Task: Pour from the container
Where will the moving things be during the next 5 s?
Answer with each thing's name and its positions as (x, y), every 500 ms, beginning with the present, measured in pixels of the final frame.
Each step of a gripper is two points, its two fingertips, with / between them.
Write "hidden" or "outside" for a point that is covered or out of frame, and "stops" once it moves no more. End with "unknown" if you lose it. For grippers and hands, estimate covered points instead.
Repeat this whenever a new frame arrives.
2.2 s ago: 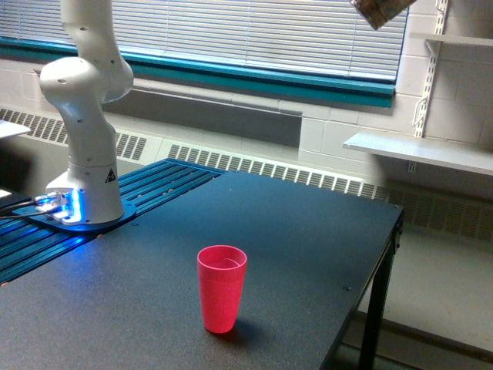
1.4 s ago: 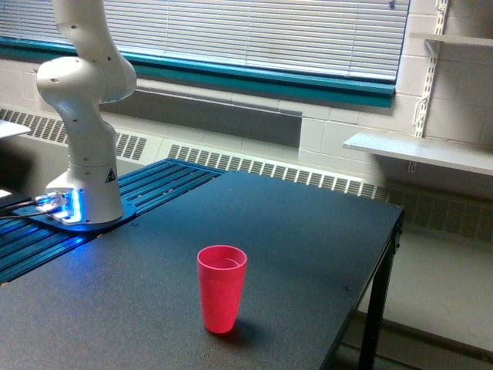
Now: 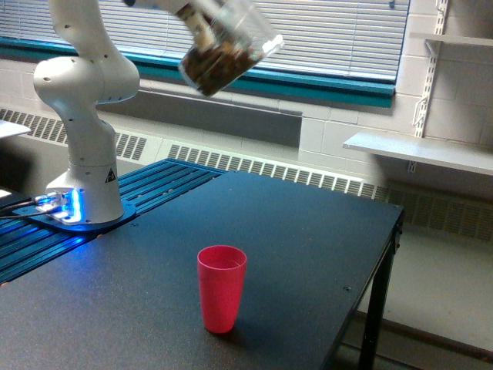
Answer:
clear plastic container: (231, 45) (209, 87) (191, 120) (180, 146) (177, 164) (171, 176) (167, 186) (168, 194) (170, 198) (173, 202) (174, 204)
brown almonds: (216, 66) (193, 109) (175, 141) (166, 166) (163, 181) (158, 191) (153, 199) (155, 205) (157, 208) (160, 212) (164, 213)
gripper: (226, 59)/(229, 61) (198, 105)/(201, 106) (185, 134)/(187, 134) (173, 160)/(176, 160) (175, 177)/(177, 178) (165, 183)/(167, 184) (162, 196)/(165, 196) (165, 202)/(167, 202) (166, 206)/(168, 206) (169, 209)/(171, 210) (172, 209)/(174, 210)

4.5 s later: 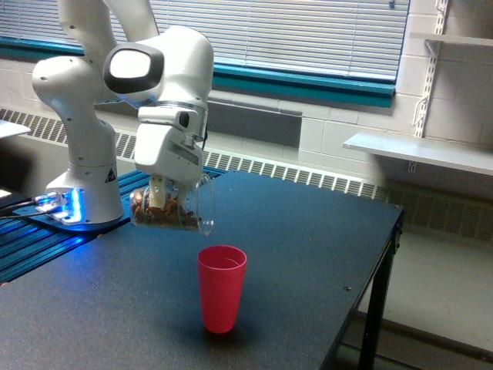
brown almonds: (160, 212) (164, 213) (167, 214) (169, 215) (173, 216) (173, 217) (171, 216) (171, 215) (172, 214) (173, 214) (183, 227)
gripper: (169, 209)/(171, 210) (172, 209)/(174, 210) (171, 208)/(172, 209) (175, 209)/(177, 209) (175, 209)/(176, 210) (175, 209)/(176, 210) (175, 208)/(176, 209) (174, 207)/(175, 208) (173, 205)/(174, 206) (174, 204)/(175, 205) (177, 200)/(178, 201)

